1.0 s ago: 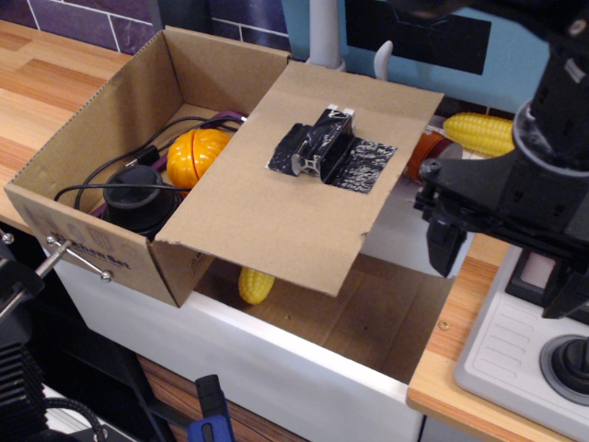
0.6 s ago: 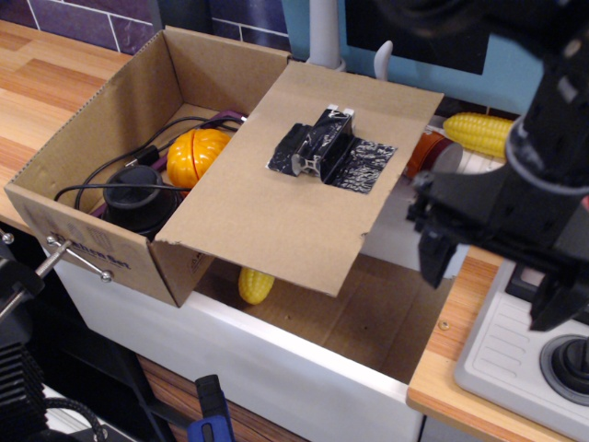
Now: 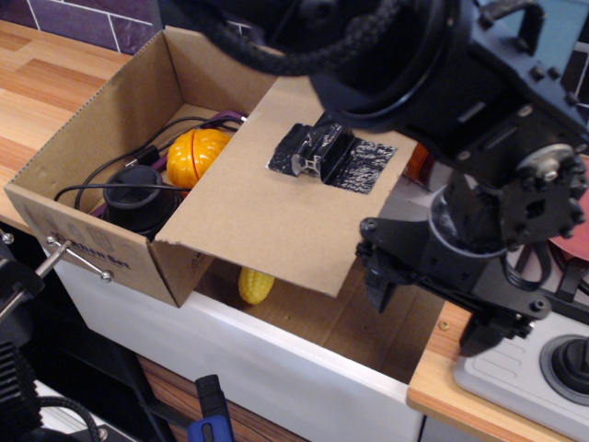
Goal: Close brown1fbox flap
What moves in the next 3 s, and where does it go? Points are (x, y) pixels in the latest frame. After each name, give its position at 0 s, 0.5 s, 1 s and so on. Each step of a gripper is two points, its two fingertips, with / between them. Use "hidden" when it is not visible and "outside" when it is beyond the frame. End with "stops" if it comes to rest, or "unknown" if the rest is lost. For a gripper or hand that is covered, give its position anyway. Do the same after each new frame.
brown cardboard box flap: (304, 175) (304, 175) (295, 160) (259, 132) (187, 118) (167, 115) (147, 112)
black robot gripper: (378, 309)/(466, 355) (380, 277)/(456, 322) (369, 246)/(438, 296) (293, 178)/(351, 246) (150, 112)/(209, 202) outside outside

